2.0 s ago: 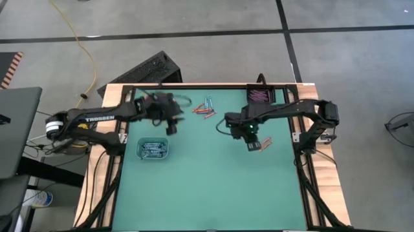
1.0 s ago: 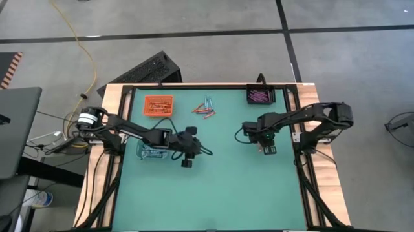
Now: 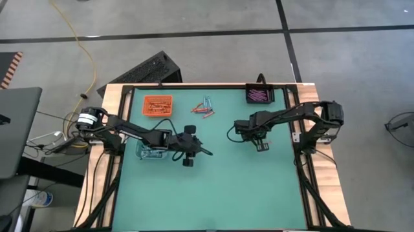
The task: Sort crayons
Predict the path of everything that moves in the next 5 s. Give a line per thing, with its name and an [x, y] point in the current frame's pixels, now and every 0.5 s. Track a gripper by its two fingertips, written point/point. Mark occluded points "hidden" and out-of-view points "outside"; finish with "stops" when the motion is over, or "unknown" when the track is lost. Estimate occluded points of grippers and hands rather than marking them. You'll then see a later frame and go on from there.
orange crayon: hidden hidden [212, 133] [202, 136] [202, 135] [202, 136] [202, 137] hidden hidden hidden hidden
robot's left gripper: [203, 144]/[202, 149] [203, 132]/[204, 137] [198, 122]/[199, 129] [198, 132]/[199, 139] [202, 137]/[202, 144] [204, 138]/[204, 140] [205, 137]/[205, 138] [192, 110]/[192, 110] [172, 99]/[172, 99] [163, 102]/[163, 103] [163, 102]/[163, 106]
robot's right gripper: [260, 135]/[260, 135] [238, 132]/[238, 132] [213, 132]/[213, 132] [202, 135]/[202, 135] [201, 135]/[201, 135] [202, 136]/[202, 136] [205, 132]/[204, 129] [219, 129]/[218, 119] [235, 139]/[234, 131] [248, 146]/[247, 139] [260, 146]/[259, 139]

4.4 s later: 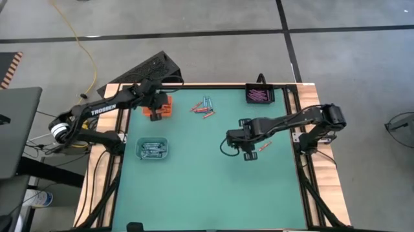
orange crayon: [265, 146] hidden hidden hidden hidden hidden hidden hidden hidden hidden [223, 146]
robot's left gripper: [164, 102]/[164, 103] [163, 102]/[163, 105] [169, 101]/[170, 105] [189, 118]/[188, 122] [194, 135]/[193, 140] [196, 145]/[194, 150] [195, 152]/[193, 156] [194, 155]/[192, 160] [193, 154]/[191, 159] [196, 140]/[196, 145] [202, 137]/[202, 142]
robot's right gripper: [244, 145]/[243, 138] [257, 146]/[255, 139] [271, 147]/[269, 140] [269, 147]/[267, 141] [266, 148]/[265, 144] [266, 148]/[265, 144] [266, 148]/[265, 144] [266, 148]/[266, 147] [264, 147]/[264, 147] [247, 147]/[247, 147] [223, 146]/[223, 146]

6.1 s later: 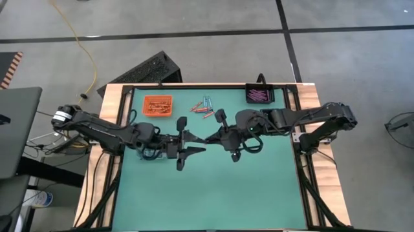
orange crayon: [206, 142] [207, 142] [207, 143] [207, 143] hidden hidden hidden hidden hidden hidden [161, 110]
robot's left gripper: [206, 142]/[205, 148] [211, 138]/[212, 144] [211, 142]/[211, 144] [210, 143]/[210, 143] [201, 125]/[201, 125] [174, 100]/[174, 100] [163, 97]/[163, 98] [161, 101]/[161, 105] [173, 102]/[174, 108] [194, 132]/[193, 139] [194, 148]/[193, 156]
robot's right gripper: [206, 142]/[206, 142] [207, 142]/[207, 142] [207, 140]/[207, 140] [208, 139]/[208, 138] [217, 128]/[216, 119] [224, 132]/[223, 124] [222, 133]/[222, 126] [222, 133]/[222, 126] [223, 130]/[222, 123] [215, 118]/[214, 113] [215, 117]/[214, 112]

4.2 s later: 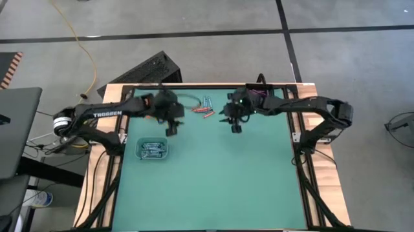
robot's left gripper: [183, 114]/[183, 121] [195, 142]/[194, 149] [194, 150]/[193, 157] [193, 150]/[193, 157] [193, 150]/[193, 157] [194, 149]/[194, 156] [196, 147]/[196, 154] [196, 133]/[198, 140] [209, 125]/[212, 130] [207, 113]/[211, 117] [205, 115]/[210, 118]
robot's right gripper: [220, 122]/[219, 116] [213, 115]/[212, 110] [214, 115]/[213, 110] [215, 119]/[213, 114] [213, 124]/[210, 119] [210, 122]/[208, 117] [208, 122]/[206, 117] [219, 124]/[218, 119] [237, 132]/[236, 127] [255, 130]/[255, 124] [261, 129]/[260, 122]

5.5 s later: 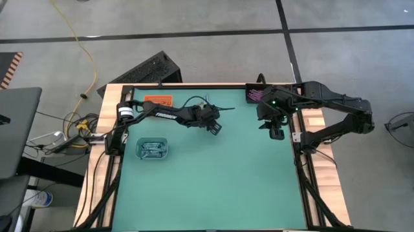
robot's left gripper: [209, 117]/[213, 121] [210, 117]/[214, 121] [211, 120]/[211, 120] [215, 124]/[215, 124] [199, 118]/[199, 118] [213, 122]/[213, 125] [214, 124]/[215, 128] [214, 129]/[214, 129] [207, 127]/[207, 127] [197, 117]/[197, 117] [170, 108]/[170, 108]
robot's right gripper: [259, 129]/[258, 121] [258, 128]/[257, 121] [257, 128]/[256, 120] [257, 128]/[256, 120] [257, 128]/[256, 120] [256, 129]/[255, 122] [253, 131]/[252, 124] [254, 135]/[253, 128] [254, 135]/[253, 128] [254, 136]/[253, 129] [253, 140]/[251, 133]

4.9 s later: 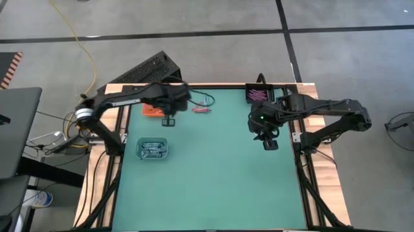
robot's left gripper: [175, 109]/[175, 109] [157, 104]/[157, 104] [156, 101]/[156, 104] [165, 107]/[166, 113] [193, 130]/[194, 137] [190, 134]/[192, 141] [195, 133]/[196, 140] [193, 120]/[195, 126] [193, 109]/[196, 115] [198, 111]/[201, 117] [198, 113]/[201, 118]
robot's right gripper: [254, 140]/[252, 133] [249, 139]/[247, 132] [247, 138]/[245, 131] [235, 138]/[233, 132] [228, 130]/[227, 123] [221, 137]/[220, 131] [206, 132]/[206, 126] [209, 118]/[208, 112] [213, 107]/[212, 102] [209, 110]/[208, 105] [210, 110]/[209, 106]

